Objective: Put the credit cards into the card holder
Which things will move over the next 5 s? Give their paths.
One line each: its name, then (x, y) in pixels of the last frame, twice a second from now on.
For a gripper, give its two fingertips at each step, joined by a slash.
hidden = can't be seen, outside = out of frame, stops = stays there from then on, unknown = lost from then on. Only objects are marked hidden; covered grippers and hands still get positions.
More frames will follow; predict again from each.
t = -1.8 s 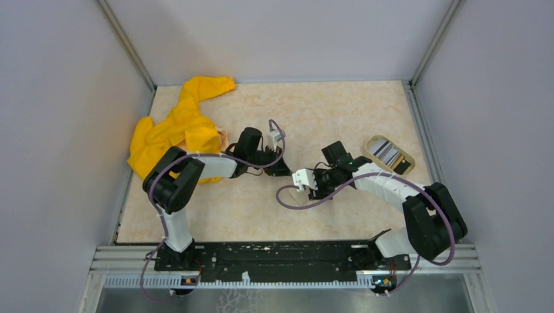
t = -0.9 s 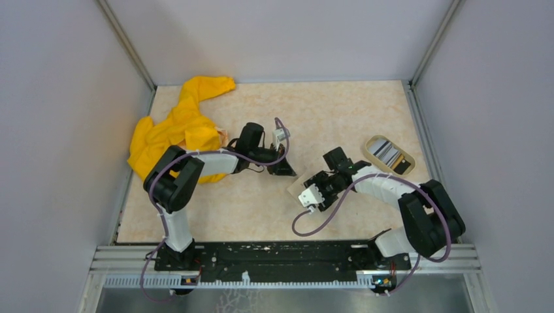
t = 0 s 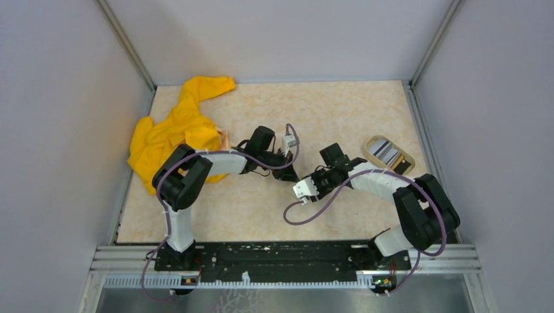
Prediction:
robot's right gripper: (312, 192)/(308, 184) (312, 193)/(308, 182) (304, 180)/(302, 174) (302, 182)/(301, 178) (301, 181)/(301, 180) (302, 181)/(302, 181) stops

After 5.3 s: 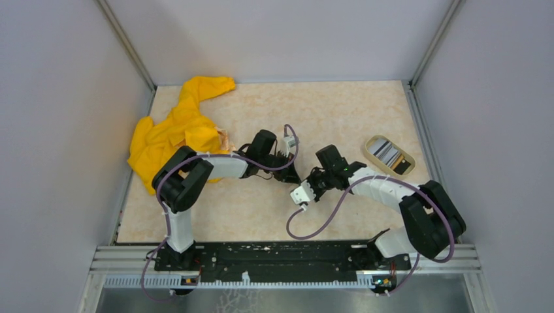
robot's left gripper: (301, 182)/(301, 182) (301, 182)/(301, 182) (301, 182)/(301, 182) (301, 183)/(301, 183) (302, 183)/(302, 183) (303, 183)/(303, 183) (297, 170)/(301, 172) (259, 154)/(272, 168) (227, 147)/(242, 160) (222, 148)/(240, 159) (241, 138)/(260, 149)
robot's right gripper: (303, 186)/(302, 184) (302, 185)/(302, 185) (302, 186)/(302, 186) (303, 187)/(303, 187) (303, 187)/(303, 187) (304, 188)/(304, 188) (309, 194)/(302, 180) (325, 158)/(341, 134) (337, 114)/(366, 99) (350, 111)/(382, 100) (350, 111)/(381, 101)

